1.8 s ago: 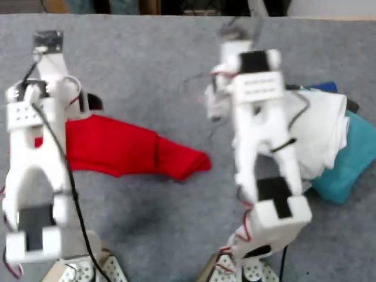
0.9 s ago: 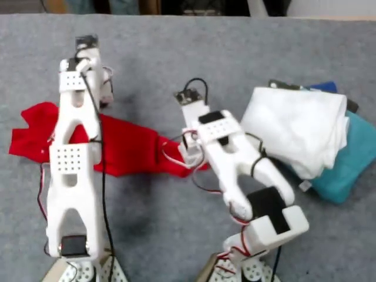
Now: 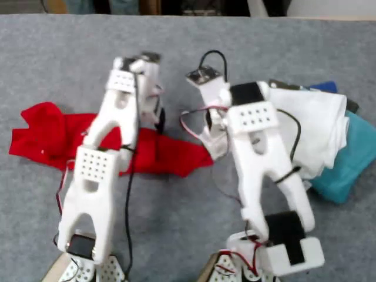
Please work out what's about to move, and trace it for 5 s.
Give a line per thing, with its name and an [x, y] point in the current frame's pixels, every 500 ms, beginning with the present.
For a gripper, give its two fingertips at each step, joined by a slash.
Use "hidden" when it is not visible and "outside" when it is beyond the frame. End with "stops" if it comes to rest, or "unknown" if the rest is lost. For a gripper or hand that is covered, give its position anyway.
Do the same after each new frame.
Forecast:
red garment: [105, 144] [105, 144] [105, 144] [105, 144] [105, 144] [105, 144] [105, 144] [105, 144] [110, 145] [117, 146] [119, 145]
left gripper: [139, 125]/[160, 133] [128, 110]/[138, 112] [119, 104]/[126, 103] [109, 102]/[116, 101] [104, 102]/[111, 100] [100, 102]/[107, 100] [99, 102]/[106, 100] [99, 102]/[106, 100] [127, 109]/[145, 111] [157, 117]/[183, 122] [153, 121]/[165, 122]
right gripper: [214, 158]/[222, 155] [209, 162]/[218, 159] [204, 161]/[214, 158] [197, 157]/[208, 154] [194, 158]/[206, 154] [196, 160]/[207, 156] [197, 160]/[207, 157] [198, 160]/[207, 156] [209, 160]/[217, 157] [221, 160]/[228, 158] [222, 157]/[229, 155]

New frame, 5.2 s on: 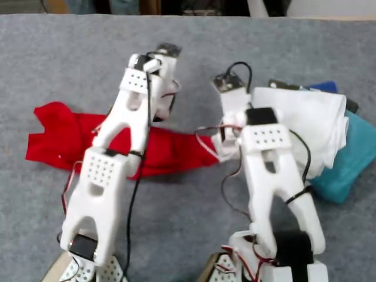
red garment: [119, 145] [123, 145] [124, 145] [126, 146] [126, 144] [124, 137] [128, 136] [140, 149] [141, 150] [141, 149] [142, 145]
left gripper: [151, 122]/[159, 122] [156, 127]/[179, 131] [163, 141]/[177, 144] [168, 149]/[174, 151] [160, 138]/[167, 140] [110, 96]/[118, 96] [45, 72]/[52, 68] outside [53, 102]/[73, 94] [134, 114]/[157, 115] [139, 112]/[153, 112]
right gripper: [222, 156]/[229, 154] [225, 151]/[232, 149] [226, 150]/[234, 148] [227, 150]/[234, 148] [226, 147]/[233, 145] [220, 126]/[227, 125] [193, 65]/[207, 59] [161, 42]/[187, 31] [182, 101]/[204, 94] [209, 160]/[229, 154] [209, 165]/[225, 159]

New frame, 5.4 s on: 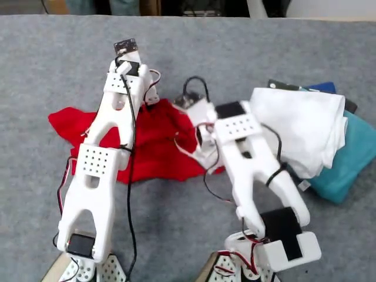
red garment: [143, 143] [144, 143] [144, 144] [142, 145] [117, 155] [103, 159] [98, 161] [92, 163] [107, 169] [127, 173] [140, 170]
left gripper: [142, 110]/[150, 110] [140, 114]/[147, 115] [136, 118]/[143, 119] [128, 120]/[135, 121] [97, 140]/[105, 140] [50, 146]/[59, 143] [32, 150]/[52, 143] [14, 154]/[46, 143] [9, 156]/[41, 144] [10, 156]/[42, 142] [18, 153]/[49, 139]
right gripper: [209, 169]/[223, 163] [219, 161]/[230, 157] [224, 154]/[233, 151] [217, 147]/[226, 146] [183, 145]/[191, 142] [178, 167]/[187, 164] [155, 163]/[164, 160] [132, 158]/[141, 155] [158, 183]/[166, 180] [186, 187]/[193, 183] [190, 150]/[201, 146]

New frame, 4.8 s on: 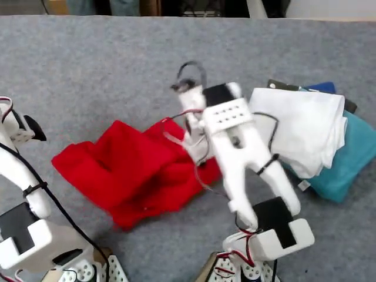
red garment: [139, 171] [140, 169] [140, 169] [140, 169] [140, 169] [140, 169] [146, 163] [158, 150] [169, 140] [170, 145] [167, 143]
left gripper: [15, 155]/[46, 140] [23, 150]/[52, 137] [26, 155]/[54, 141] [27, 155]/[55, 141] [27, 155]/[55, 141] [27, 155]/[55, 141] [29, 153]/[57, 140] [73, 130]/[100, 121] [123, 117]/[149, 113] [143, 126]/[155, 126] [121, 105]/[131, 105]
right gripper: [199, 167]/[207, 163] [177, 125]/[193, 119] [160, 127]/[175, 120] [160, 129]/[172, 123] [159, 130]/[169, 125] [161, 129]/[168, 125] [170, 105]/[178, 102] [210, 85]/[217, 83] [253, 74]/[260, 73] [275, 84]/[290, 84] [271, 85]/[288, 86]

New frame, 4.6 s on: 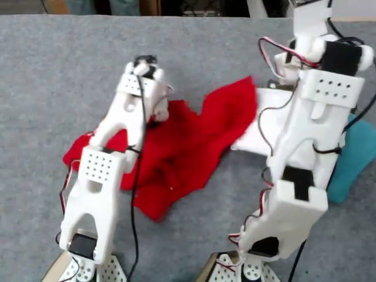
red garment: [170, 146] [167, 143] [165, 143] [162, 142] [150, 137] [120, 143] [90, 150] [73, 168] [76, 171] [102, 187] [111, 192]
left gripper: [146, 126]/[154, 126] [115, 100]/[125, 99] [69, 112]/[90, 106] [68, 161]/[89, 154] [52, 139]/[59, 135] outside outside outside [0, 191]/[2, 173] [19, 143]/[48, 127] [57, 141]/[76, 131]
right gripper: [280, 85]/[295, 86] [269, 85]/[287, 86] [196, 115]/[216, 110] [165, 150]/[181, 142] [159, 132]/[175, 125] [158, 140]/[174, 133] [158, 149]/[173, 141] [125, 139]/[141, 131] [135, 164]/[144, 160] [187, 206]/[195, 202] [204, 189]/[215, 185]

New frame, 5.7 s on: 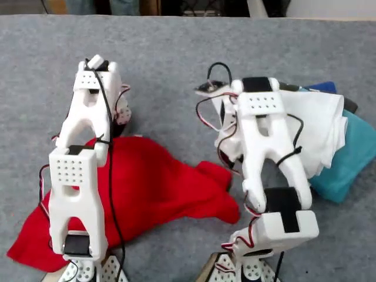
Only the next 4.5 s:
red garment: [123, 199] [119, 191] [115, 186] [114, 187] [112, 188] [109, 187] [105, 185] [103, 188] stops
left gripper: [109, 139]/[117, 137] [94, 116]/[106, 109] [81, 112]/[99, 101] [89, 130]/[104, 127] [84, 135]/[95, 133] [69, 137]/[79, 135] [20, 145]/[31, 139] [5, 155]/[18, 148] [6, 160]/[19, 153] [6, 160]/[20, 153]
right gripper: [229, 166]/[243, 161] [219, 162]/[236, 157] [206, 164]/[223, 159] [197, 162]/[212, 158] [191, 151]/[204, 148] [189, 113]/[206, 109] [175, 149]/[187, 144] [165, 194]/[174, 189] [171, 196]/[183, 191] [180, 173]/[195, 166]

